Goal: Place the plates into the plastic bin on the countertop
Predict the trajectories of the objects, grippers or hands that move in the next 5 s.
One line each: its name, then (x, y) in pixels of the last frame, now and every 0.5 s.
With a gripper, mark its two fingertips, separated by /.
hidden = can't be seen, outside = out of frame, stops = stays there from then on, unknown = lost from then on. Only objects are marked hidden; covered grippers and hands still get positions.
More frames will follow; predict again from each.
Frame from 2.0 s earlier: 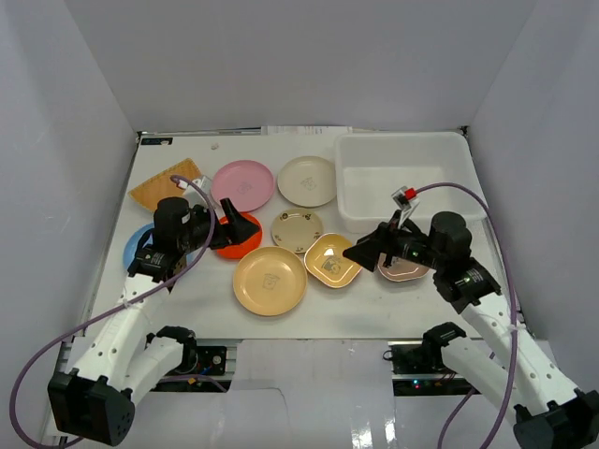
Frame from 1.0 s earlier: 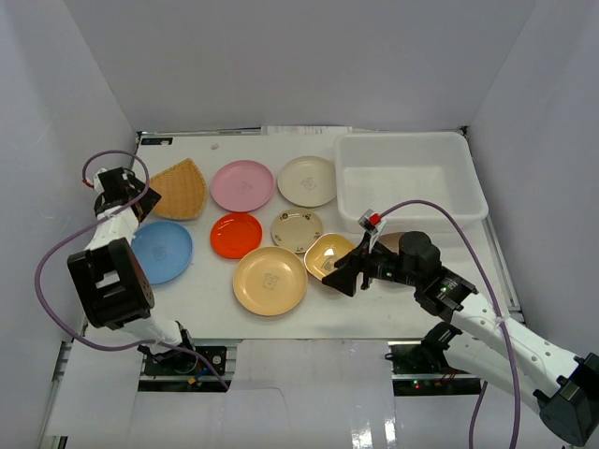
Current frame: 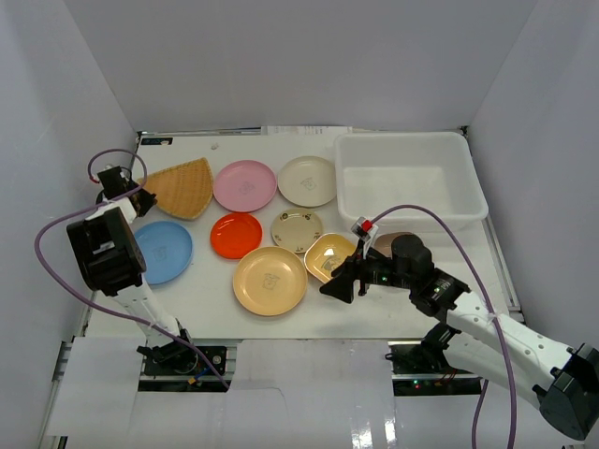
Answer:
woven fan-shaped tray: (180, 188) (175, 172) (217, 174) (289, 192) (339, 176) (392, 164) (390, 177) (387, 190) stops
robot's left gripper: (154, 200)/(154, 200) (140, 183)/(140, 183) (211, 184)/(211, 184) (242, 207)/(242, 207) (241, 216)/(250, 213) (247, 224)/(255, 221) (246, 224)/(255, 220) (232, 219)/(247, 208) (210, 204)/(227, 188) (205, 199)/(218, 190) (219, 199)/(221, 197)
robot's right gripper: (319, 288)/(330, 274) (313, 271)/(326, 257) (295, 220)/(315, 210) (306, 205)/(328, 201) (348, 184)/(349, 184) (439, 170)/(440, 171) (424, 192)/(425, 193) (410, 173)/(434, 186) (387, 189)/(414, 195) (330, 220)/(336, 218) (287, 205)/(298, 195)

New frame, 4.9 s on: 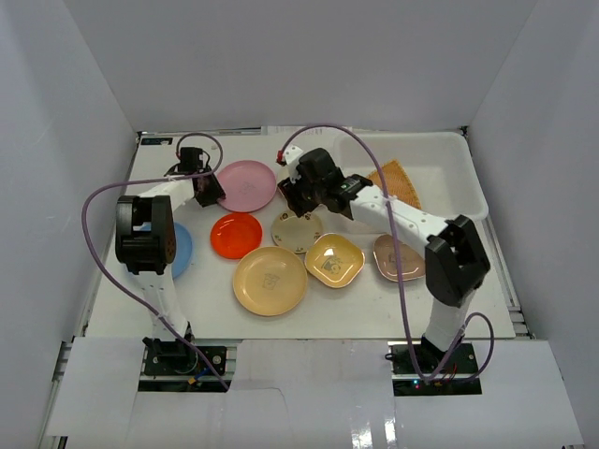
pink round plate: (244, 185) (238, 178) (204, 165) (212, 156) (258, 150) (315, 158) (359, 162) (388, 178) (383, 191) stops
cream round plate: (307, 181) (307, 181) (307, 181) (290, 144) (350, 133) (382, 188) (385, 191) (385, 191) hidden hidden hidden
robot's left gripper: (215, 201)/(223, 197) (211, 188)/(211, 188) (180, 179)/(180, 179) (187, 175)/(187, 175) (256, 163)/(256, 163) (284, 165)/(284, 165) (338, 158)/(338, 158) (357, 175)/(357, 175) (332, 158)/(362, 157) (186, 220)/(213, 211) (171, 257)/(197, 248)
robot's right gripper: (290, 206)/(301, 196) (284, 197)/(293, 187) (282, 201)/(285, 197) (264, 166)/(264, 166) (373, 163)/(373, 163) (361, 188)/(384, 181) (435, 150)/(438, 150) (401, 185)/(406, 185) (371, 203)/(383, 200) (282, 299)/(295, 282) (256, 329)/(262, 307)

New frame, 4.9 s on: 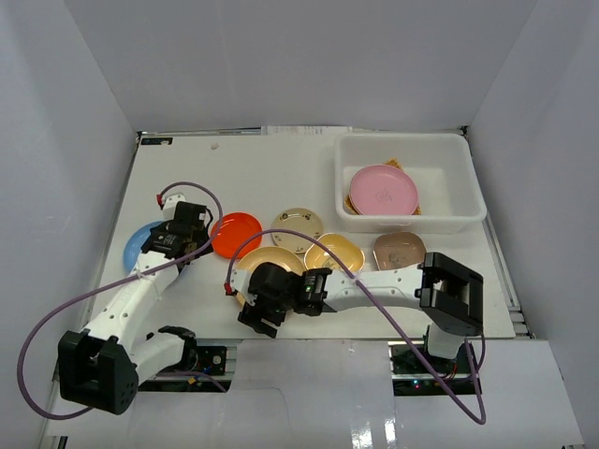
yellow round plate: (270, 281) (265, 286) (256, 283) (338, 207) (392, 175) (384, 191) stops
blue round plate: (158, 252) (158, 252) (158, 252) (158, 258) (162, 248) (216, 202) (306, 173) (375, 161) (385, 189) stops
robot's left gripper: (172, 256)/(199, 247) (173, 253)/(198, 245) (185, 255)/(199, 251) (190, 249)/(190, 249) (188, 234)/(188, 234) (253, 184)/(253, 184) (373, 169)/(373, 169) (404, 176)/(404, 176) (398, 190)/(420, 205) (353, 156)/(383, 170) (222, 248)/(241, 241)
robot's right gripper: (256, 329)/(263, 306) (256, 322)/(257, 318) (247, 317)/(247, 317) (292, 221)/(292, 221) (370, 178)/(370, 178) (355, 181)/(376, 175) (433, 176)/(433, 176) (419, 205)/(419, 205) (427, 212)/(427, 212) (389, 224)/(394, 224) (312, 275)/(328, 263)

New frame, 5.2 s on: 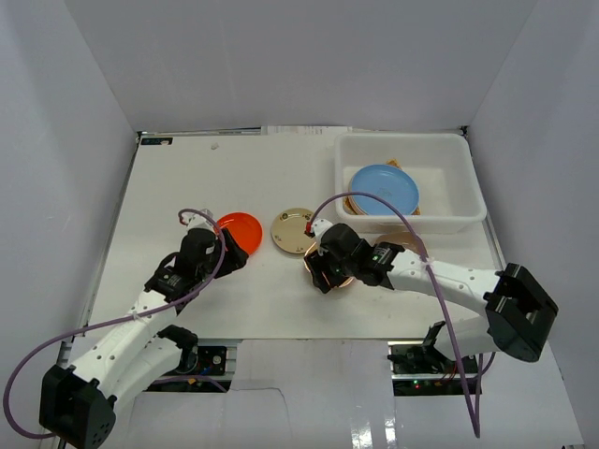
yellow square plate: (334, 260) (334, 260) (348, 170) (390, 178) (390, 188) (390, 188) (390, 188) hidden (390, 188) (390, 188) hidden
brown square plate: (402, 256) (402, 256) (402, 256) (402, 256) (402, 256) (405, 258) (405, 252) (388, 186) (394, 178) (394, 189) (393, 188)
robot's left gripper: (228, 261)/(247, 254) (225, 259)/(242, 250) (251, 267)/(267, 262) (306, 283)/(324, 283) (354, 271)/(372, 273) (379, 262)/(393, 265) (372, 267)/(372, 267) (357, 193)/(357, 193) (377, 187)/(377, 187) (356, 180)/(383, 180) (257, 184)/(284, 175)
robot's right gripper: (314, 283)/(328, 271) (317, 277)/(317, 277) (330, 190)/(330, 190) (370, 184)/(370, 184) (359, 179)/(373, 177) (375, 193)/(388, 190) (380, 203)/(393, 199) (404, 199)/(414, 194) (399, 204)/(408, 199) (395, 207)/(404, 203) (360, 221)/(367, 217)

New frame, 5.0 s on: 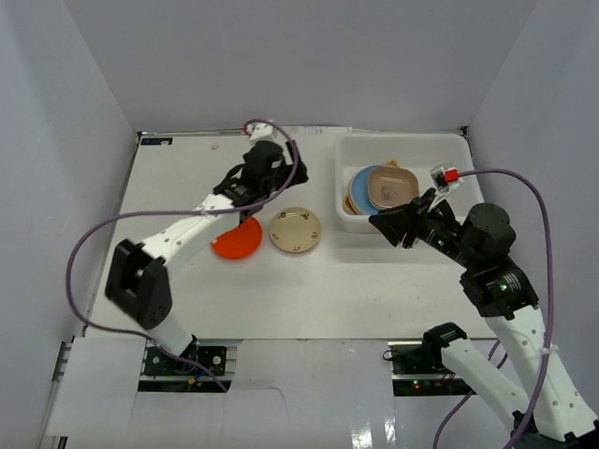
small beige floral plate: (295, 229) (295, 229) (295, 229) (293, 234) (289, 244) (358, 147) (394, 183) (393, 190) (394, 189) (400, 183) (400, 183)
small orange plate: (236, 235) (236, 235) (236, 235) (236, 235) (237, 237) (242, 200) (324, 180) (372, 171) (388, 183) (388, 188) (388, 188)
robot's left gripper: (278, 175)/(306, 169) (204, 256)/(222, 237) (212, 259)/(225, 240) (216, 257)/(226, 243) (218, 250)/(218, 250) (218, 218)/(218, 218) (297, 186)/(297, 186) (347, 172)/(347, 172) (363, 182)/(364, 182) (344, 185)/(371, 182) (274, 197)/(302, 202)
robot's right gripper: (369, 216)/(376, 211) (330, 266)/(342, 265) (329, 250)/(337, 258) (309, 235)/(313, 242) (312, 254)/(312, 254) (376, 165)/(376, 165) (419, 197)/(419, 197) (417, 188)/(435, 200) (427, 186)/(445, 195) (420, 192)/(438, 201) (402, 208)/(410, 209)

